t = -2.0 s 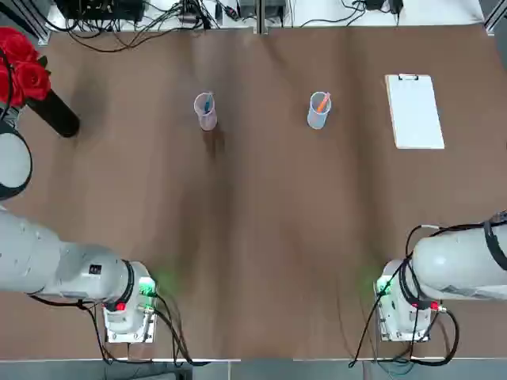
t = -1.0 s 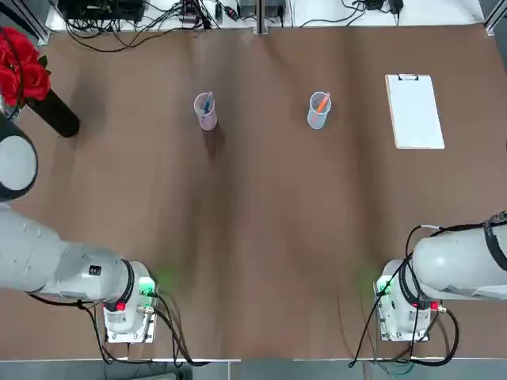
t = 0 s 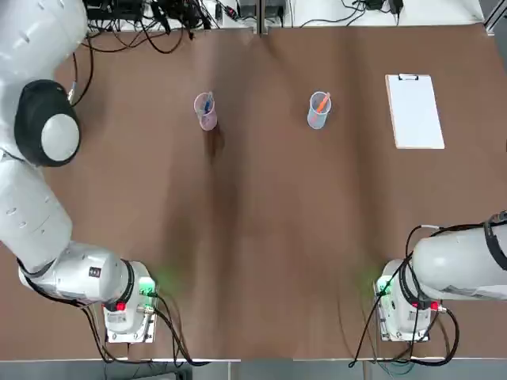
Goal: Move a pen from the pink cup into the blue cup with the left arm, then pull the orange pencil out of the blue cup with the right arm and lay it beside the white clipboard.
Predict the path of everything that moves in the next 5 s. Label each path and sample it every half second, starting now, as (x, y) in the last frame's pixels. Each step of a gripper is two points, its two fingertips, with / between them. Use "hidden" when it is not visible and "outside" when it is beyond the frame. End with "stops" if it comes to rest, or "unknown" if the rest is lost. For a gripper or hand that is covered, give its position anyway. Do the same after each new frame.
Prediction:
blue pen: (207, 108) (207, 108) (207, 108) (207, 108) (207, 108) (207, 108) (207, 108) (206, 108) (206, 105) (202, 93) (218, 81)
left gripper: (168, 33)/(192, 39) (186, 57)/(205, 63) (196, 74)/(212, 81) (200, 85)/(212, 91) (204, 92)/(215, 98) (204, 93)/(214, 100) (205, 93)/(213, 98) (207, 94)/(211, 97) (208, 92)/(211, 94) (203, 76)/(206, 78) (217, 65)/(220, 66)

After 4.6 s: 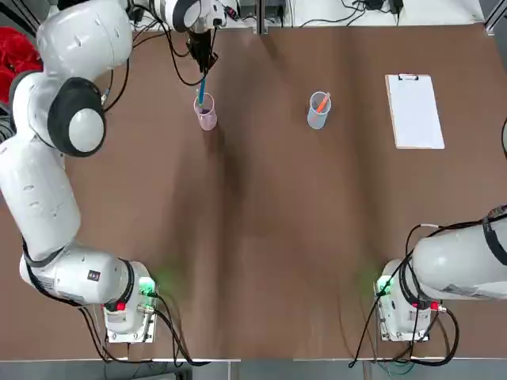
blue pen: (202, 87) (222, 80) (242, 73) (283, 74) (305, 75) (315, 83) (317, 97) (317, 107) stops
left gripper: (202, 71)/(205, 73) (221, 63)/(224, 64) (239, 55)/(242, 55) (279, 57)/(282, 58) (301, 63)/(304, 63) (311, 71)/(314, 71) (313, 85)/(316, 85) (310, 85)/(324, 83) (291, 67)/(309, 66) (257, 44)/(278, 43) outside

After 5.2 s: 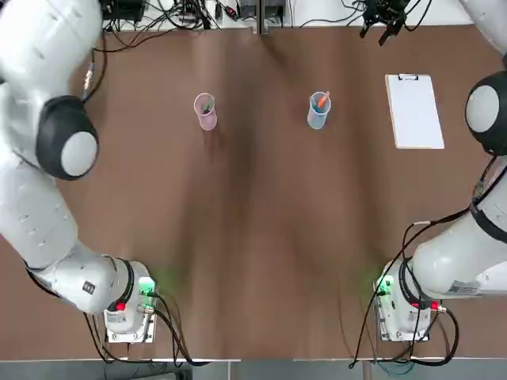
right gripper: (361, 37)/(380, 44) (340, 59)/(356, 68) (327, 78)/(344, 86) (326, 83)/(340, 89) (325, 87)/(337, 92) (324, 89)/(334, 94) (324, 91)/(332, 95) (325, 92)/(330, 95) (326, 93)/(330, 95) (326, 91)/(330, 93) (330, 81)/(334, 83)

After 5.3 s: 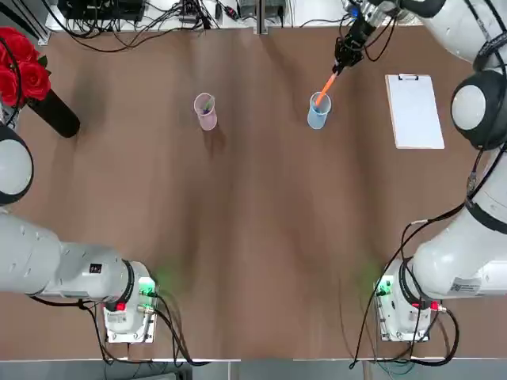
orange pencil: (326, 89) (342, 78) (370, 82) (389, 95) (387, 99) (385, 102) (383, 104) (380, 104) stops
right gripper: (334, 72)/(337, 74) (351, 59)/(354, 61) (376, 62)/(380, 63) (392, 76)/(396, 78) (389, 80)/(393, 81) (385, 84)/(389, 85) (382, 86)/(386, 87) (377, 87)/(381, 87) stops

